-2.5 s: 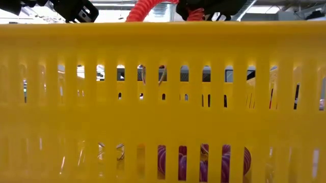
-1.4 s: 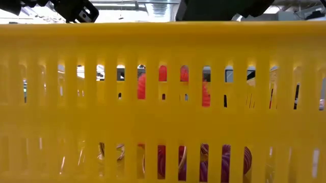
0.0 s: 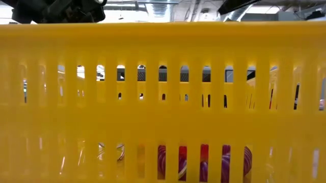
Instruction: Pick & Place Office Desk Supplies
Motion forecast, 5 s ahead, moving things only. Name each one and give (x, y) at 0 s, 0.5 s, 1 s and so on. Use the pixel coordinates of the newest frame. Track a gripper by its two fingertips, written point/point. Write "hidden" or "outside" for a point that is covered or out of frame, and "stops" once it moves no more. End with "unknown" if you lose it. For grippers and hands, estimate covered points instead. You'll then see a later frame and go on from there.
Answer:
left gripper: (99, 48)/(79, 51) (94, 62)/(68, 65) (85, 86)/(60, 87) (90, 101)/(65, 101) (91, 109)/(68, 109) (82, 116)/(61, 116) (77, 120)/(58, 120) (78, 122)/(64, 122) (78, 119)/(68, 119) (80, 112)/(71, 112) (81, 104)/(74, 104)
right gripper: (218, 12)/(221, 14) (255, 5)/(266, 6) (239, 8)/(253, 9) (237, 11)/(246, 1) (238, 8)/(250, 0) (239, 6)/(251, 0) stops

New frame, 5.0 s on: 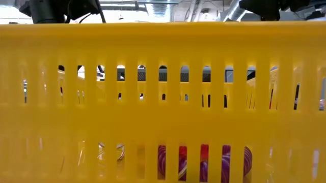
left gripper: (81, 104)/(74, 104) (84, 81)/(76, 81) (93, 58)/(85, 58) (100, 63)/(91, 64) (108, 74)/(98, 75) (95, 97)/(77, 98) (96, 110)/(75, 110) (105, 117)/(84, 117) (108, 122)/(87, 122) (108, 125)/(89, 125) (106, 125)/(96, 125)

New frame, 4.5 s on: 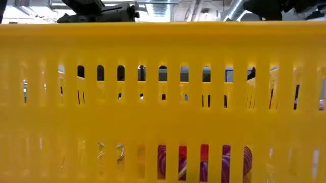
thin red cable: hidden hidden hidden hidden (122, 75) (135, 37) (136, 8) hidden hidden (145, 2) (150, 2)
left gripper: (108, 125)/(89, 125) (106, 125)/(96, 125) (105, 125)/(98, 125) (109, 99)/(103, 99) (115, 66)/(109, 66) (116, 40)/(108, 40) (115, 16)/(109, 17) outside outside outside outside
right gripper: (243, 6)/(255, 0) (243, 6)/(255, 0) (243, 6)/(255, 0) (243, 6)/(255, 0) (243, 6)/(255, 0) (226, 15)/(235, 4) (215, 15)/(224, 3) (195, 8)/(207, 0) (170, 3)/(182, 0) (161, 0)/(169, 0) (167, 0)/(170, 0)

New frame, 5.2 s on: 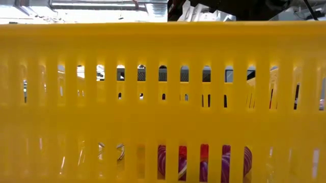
thin red cable: (152, 2) (188, 3) (212, 7) (228, 30) (247, 64) (251, 74) hidden hidden hidden hidden hidden
left gripper: outside outside (124, 10)/(121, 10) (115, 18)/(107, 21) (114, 8)/(95, 23) (113, 5)/(93, 22) (113, 5)/(93, 22) (113, 5)/(93, 22) (112, 7)/(94, 24) (112, 9)/(100, 5) (113, 17)/(105, 1)
right gripper: (169, 0)/(171, 0) (199, 3)/(201, 0) (216, 10)/(219, 7) (230, 33)/(235, 32) (246, 58)/(251, 58) (250, 74)/(257, 74) (250, 86)/(258, 86) (247, 99)/(257, 99) (243, 98)/(263, 98) (238, 58)/(259, 58) (221, 19)/(239, 12)

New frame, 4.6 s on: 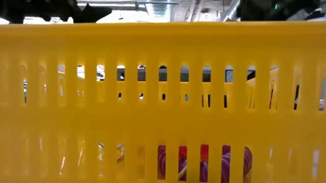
left gripper: (113, 10)/(102, 0) (113, 18)/(106, 1) (89, 48)/(69, 48) (115, 66)/(94, 66) (126, 86)/(106, 86) (137, 73)/(117, 73) outside outside outside (143, 10)/(129, 18) (153, 50)/(137, 54)
right gripper: (237, 48)/(257, 48) (217, 11)/(234, 3) (214, 26)/(232, 29) (216, 28)/(233, 32) (225, 28)/(240, 32) (228, 28)/(243, 32) (237, 29)/(251, 32) (237, 30)/(251, 33) (230, 29)/(245, 32) (227, 28)/(242, 31) outside

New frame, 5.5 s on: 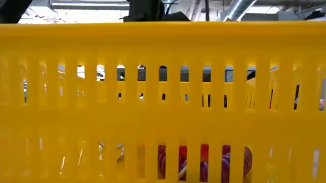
thin red cable: hidden hidden hidden hidden hidden hidden hidden hidden (166, 66) (182, 26) (189, 15)
left gripper: (163, 89)/(145, 89) (141, 96)/(120, 96) (132, 104)/(110, 104) (131, 113)/(110, 113) (129, 118)/(111, 118) (128, 119)/(114, 119) (126, 121)/(117, 121) (139, 94)/(131, 94) (152, 62)/(144, 62) (151, 39)/(143, 39) (153, 31)/(145, 31)
right gripper: outside outside outside outside outside outside outside outside outside (221, 13)/(225, 23) (189, 16)/(203, 5)

